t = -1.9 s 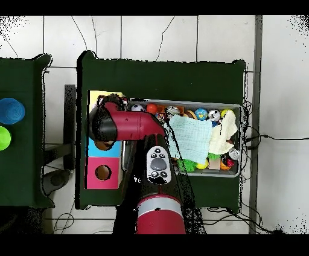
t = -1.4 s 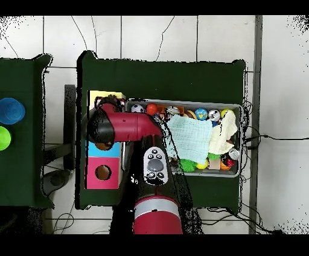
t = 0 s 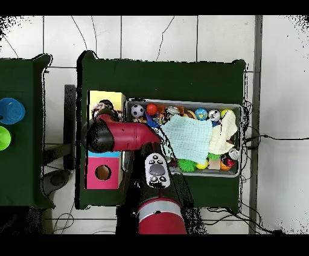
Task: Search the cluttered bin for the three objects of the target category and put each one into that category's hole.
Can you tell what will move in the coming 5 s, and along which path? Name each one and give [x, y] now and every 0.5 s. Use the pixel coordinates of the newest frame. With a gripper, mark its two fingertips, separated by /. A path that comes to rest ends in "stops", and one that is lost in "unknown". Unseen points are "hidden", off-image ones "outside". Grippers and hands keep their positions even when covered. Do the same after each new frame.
gripper: [111, 108]/[111, 108] [110, 105]/[110, 105] [111, 99]/[111, 99] [109, 100]/[109, 100] [105, 114]/[105, 114] [97, 126]/[97, 126] [95, 128]/[95, 128] [111, 126]/[111, 126] [136, 123]/[136, 123] [150, 129]/[153, 130] [142, 130]/[153, 130]

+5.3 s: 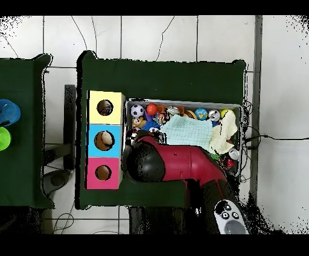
gripper: [140, 129]/[151, 130] [140, 126]/[151, 127] [142, 114]/[153, 115] [146, 105]/[156, 106] [152, 106]/[162, 107] [153, 108]/[162, 108] [149, 110]/[158, 110] [149, 109]/[158, 109] [151, 109]/[160, 109] [158, 110]/[167, 110] [158, 111]/[167, 111]

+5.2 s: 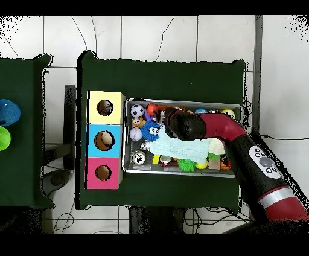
gripper: [157, 111]/[166, 111] [155, 112]/[163, 112] [152, 116]/[158, 116] [155, 115]/[155, 115] [155, 115]/[155, 115] [156, 118]/[156, 118] [159, 121]/[159, 121] [156, 123]/[156, 123] [142, 131]/[153, 129] [141, 133]/[152, 131] [142, 130]/[153, 128]

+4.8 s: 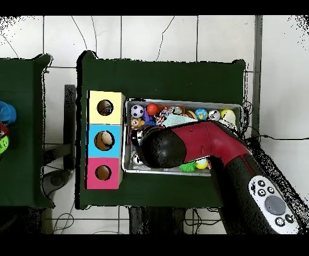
gripper: [141, 131]/[152, 129] [143, 130]/[154, 128] [144, 135]/[154, 133] [145, 137]/[154, 135] [144, 133]/[153, 131] [148, 114]/[158, 113] [153, 107]/[162, 107] [154, 109]/[162, 109] [152, 112]/[161, 111] [151, 114]/[159, 113] [158, 116]/[166, 114]

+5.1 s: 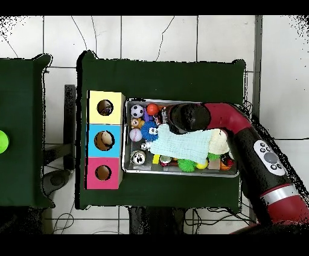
gripper: [159, 115]/[168, 113] [162, 112]/[170, 110] [162, 112]/[170, 110] [163, 112]/[171, 110] [162, 111]/[170, 108] [164, 111]/[165, 110] [164, 111]/[164, 111] [164, 111]/[164, 111] [167, 109]/[167, 109] [169, 108]/[169, 108] [165, 108]/[169, 107]

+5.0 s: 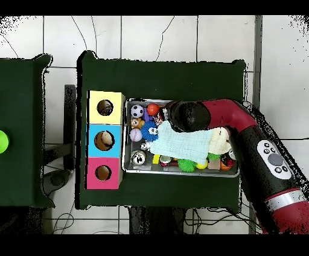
gripper: [165, 108]/[169, 107] [161, 111]/[170, 108] [160, 114]/[169, 111] [158, 119]/[166, 117] [158, 120]/[166, 118] [158, 118]/[167, 115] [159, 119]/[168, 116] [159, 119]/[165, 117] [162, 119]/[162, 119] [162, 119]/[162, 119] [161, 122]/[161, 122]

